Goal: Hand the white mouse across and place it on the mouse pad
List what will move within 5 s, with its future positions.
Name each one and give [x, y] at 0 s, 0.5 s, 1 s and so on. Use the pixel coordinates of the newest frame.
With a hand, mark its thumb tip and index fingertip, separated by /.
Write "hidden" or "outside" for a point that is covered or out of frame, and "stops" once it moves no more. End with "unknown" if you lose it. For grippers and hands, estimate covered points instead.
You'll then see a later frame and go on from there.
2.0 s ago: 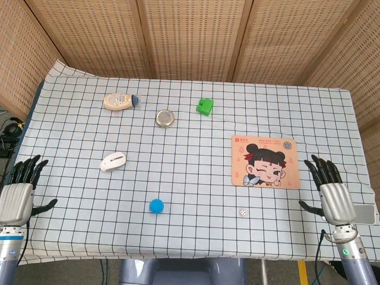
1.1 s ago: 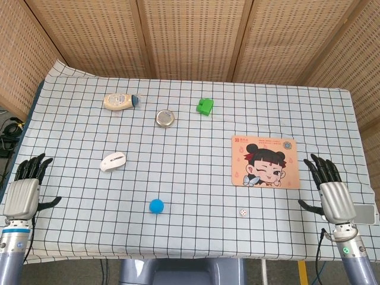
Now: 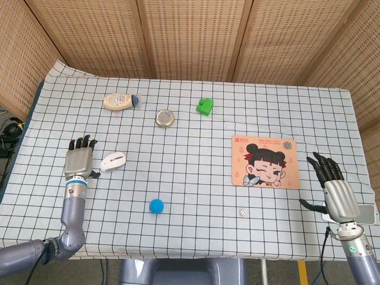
white computer mouse: [113, 162] [113, 162] [113, 162] [115, 159] [117, 154] [150, 154] [186, 163] [203, 174] [205, 180] stops
left robot hand: [100, 173]/[97, 141] [110, 175]/[106, 145] [110, 175]/[107, 147] [114, 170]/[113, 147] [117, 166]/[116, 144] [148, 166]/[150, 143] [180, 177]/[188, 151] [196, 189]/[206, 159] [187, 190]/[197, 155] [141, 179]/[144, 143] [85, 195]/[79, 158]
right robot hand: [300, 199]/[307, 157] [300, 199]/[309, 157] [302, 199]/[311, 156] [302, 199]/[311, 156] [301, 199]/[309, 157] [303, 198]/[313, 155] [306, 197]/[318, 153] [308, 196]/[321, 152] [306, 197]/[318, 153] [302, 198]/[313, 154] [295, 199]/[302, 156]

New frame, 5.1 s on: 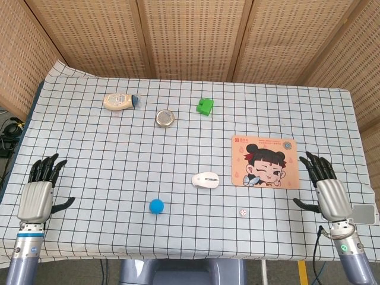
white computer mouse: [205, 180] [205, 180] [205, 180] [205, 180] [205, 180] [205, 181] [214, 176] [231, 168] [248, 163] [258, 162] [262, 164]
left robot hand: [74, 198]/[66, 161] [70, 197]/[61, 159] [69, 195]/[59, 158] [70, 196]/[61, 158] [72, 197]/[63, 159] [72, 197]/[63, 159] [73, 197]/[64, 160] [74, 198]/[66, 161] [76, 199]/[68, 162] stops
right robot hand: [293, 199]/[300, 157] [250, 197]/[246, 161] [216, 197]/[207, 167] [210, 197]/[200, 168] [208, 194]/[198, 167] [208, 193]/[199, 169] [217, 185]/[208, 163] [235, 179]/[223, 155] [250, 177]/[236, 154] [254, 176]/[245, 154] [255, 179]/[248, 157]

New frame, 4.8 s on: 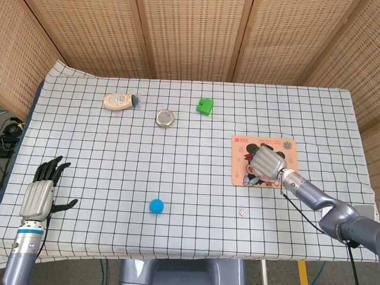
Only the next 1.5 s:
right robot hand: [258, 178]/[250, 157] [251, 181]/[246, 158] [250, 182]/[237, 150] [257, 182]/[249, 151]

